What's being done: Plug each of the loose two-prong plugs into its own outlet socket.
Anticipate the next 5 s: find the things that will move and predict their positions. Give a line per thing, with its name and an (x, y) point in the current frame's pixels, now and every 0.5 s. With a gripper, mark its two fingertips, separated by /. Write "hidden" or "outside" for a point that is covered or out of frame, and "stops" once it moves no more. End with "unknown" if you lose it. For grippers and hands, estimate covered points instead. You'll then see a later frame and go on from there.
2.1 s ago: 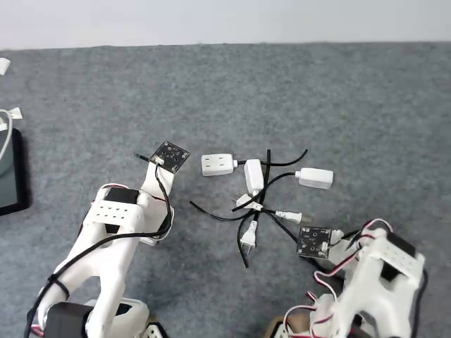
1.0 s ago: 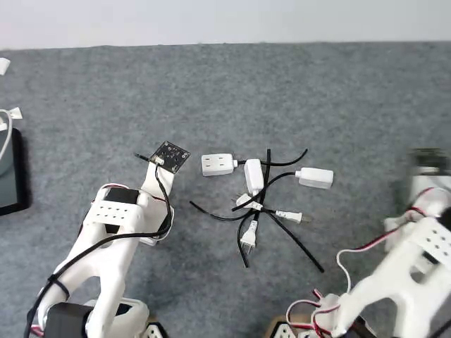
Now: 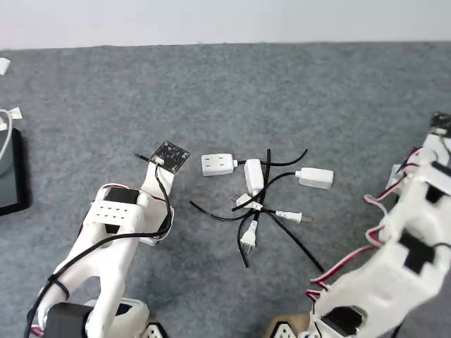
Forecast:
white two-prong plug with black cord: hidden hidden hidden (414, 196) (420, 191) (425, 186) (429, 183) stops
right gripper: (403, 182)/(416, 184) (408, 185)/(425, 187) (415, 197)/(436, 199) (425, 216)/(446, 217) (428, 211)/(447, 209) (431, 206)/(449, 202) (433, 203)/(450, 197) (435, 204)/(450, 196) (437, 205)/(450, 195) (436, 205)/(449, 195) (431, 203)/(445, 193)

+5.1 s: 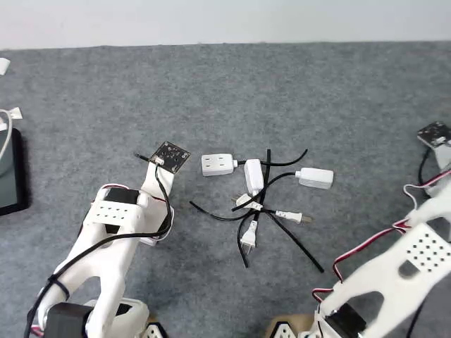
white two-prong plug with black cord: (428, 181) (402, 199) (394, 204) (396, 203) (398, 202) (402, 201) (404, 200) (395, 211) stops
right gripper: (430, 203)/(444, 193) (409, 216)/(424, 205) (406, 207)/(422, 195) (402, 202)/(418, 191) (404, 208)/(420, 197) (416, 213)/(432, 202) (424, 217)/(440, 206) (412, 221)/(427, 210) (402, 210)/(417, 199) (400, 211)/(415, 200) (398, 212)/(413, 201)

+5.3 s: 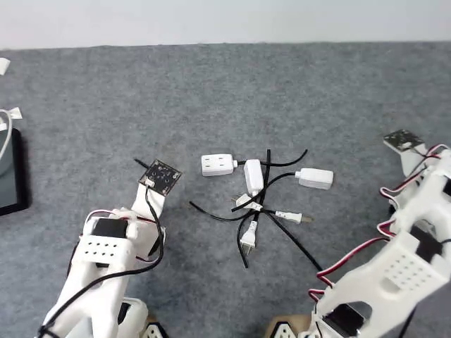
white two-prong plug with black cord: (395, 211) hidden hidden (385, 220) (381, 220) (392, 216) (404, 212) (401, 213) (394, 216) (386, 218) hidden
right gripper: (397, 213)/(412, 202) (404, 210)/(420, 200) (405, 217)/(420, 207) (389, 224)/(405, 213) (383, 230)/(399, 220) (403, 226)/(419, 217) (423, 223)/(439, 215) (416, 222)/(432, 213) (403, 220)/(418, 211) (391, 221)/(406, 212) (403, 228)/(417, 222)

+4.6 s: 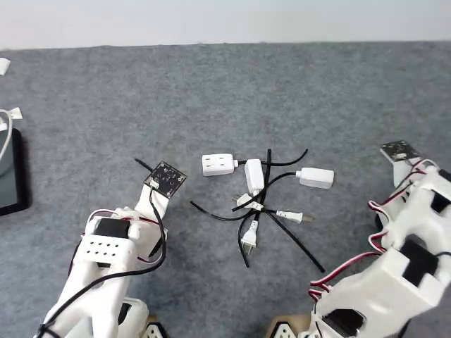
white two-prong plug with black cord: (384, 218) hidden hidden (392, 224) stops
white outlet socket with black cord: (154, 213) (154, 213) (154, 213) (154, 213) (156, 214) (162, 218) (166, 220) (167, 217) (178, 210) stops
left gripper: (139, 232)/(160, 243) (139, 232)/(160, 243) (139, 232)/(160, 243) (139, 232)/(160, 243) (141, 233)/(162, 243) (146, 234)/(167, 244) (150, 234)/(172, 244) (155, 232)/(180, 238) (176, 223)/(214, 221) (171, 211)/(224, 211) (183, 232)/(212, 239)
right gripper: (389, 222)/(405, 213) (406, 229)/(421, 224) (403, 232)/(417, 228) (389, 227)/(403, 224) (387, 223)/(401, 221) (396, 229)/(410, 227) (405, 235)/(419, 234) (414, 243)/(428, 242) (419, 246)/(433, 245) stops

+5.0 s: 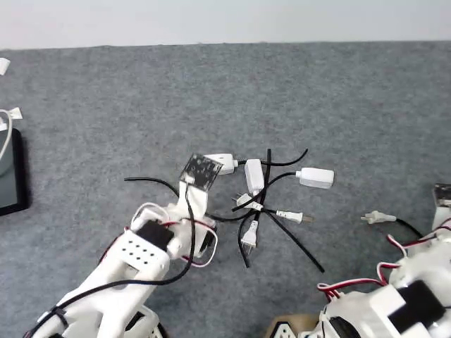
white two-prong plug with black cord: (393, 222) (393, 222) (393, 222) (393, 222) (393, 222) (397, 221) (395, 220) (382, 215) (375, 214) stops
left gripper: (183, 232)/(212, 239) (172, 233)/(197, 239) (163, 234)/(185, 238) stops
right gripper: (416, 248)/(430, 246) (415, 248)/(429, 246) (417, 250)/(431, 250) (421, 255)/(434, 259) (411, 238)/(422, 244) (417, 223)/(427, 231) (401, 210)/(411, 218) (384, 205)/(397, 209) (376, 211)/(390, 206) (380, 214)/(394, 205) (395, 216)/(409, 207)

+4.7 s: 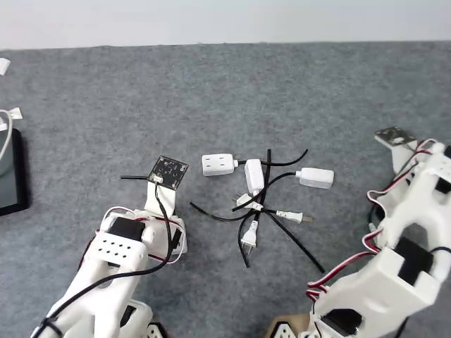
white two-prong plug with black cord: (378, 213) (378, 213) (375, 215) (365, 216) (355, 217) (353, 219) (352, 219) (346, 221) (339, 221) (330, 216) hidden
right gripper: (384, 214)/(399, 206) (402, 217)/(416, 208) (385, 228)/(399, 219) (368, 230)/(382, 221) (357, 225)/(371, 217) (356, 222)/(370, 217) (360, 236)/(374, 233) (347, 232)/(361, 228) (333, 225)/(347, 221) (321, 211)/(335, 204) (282, 215)/(294, 206)

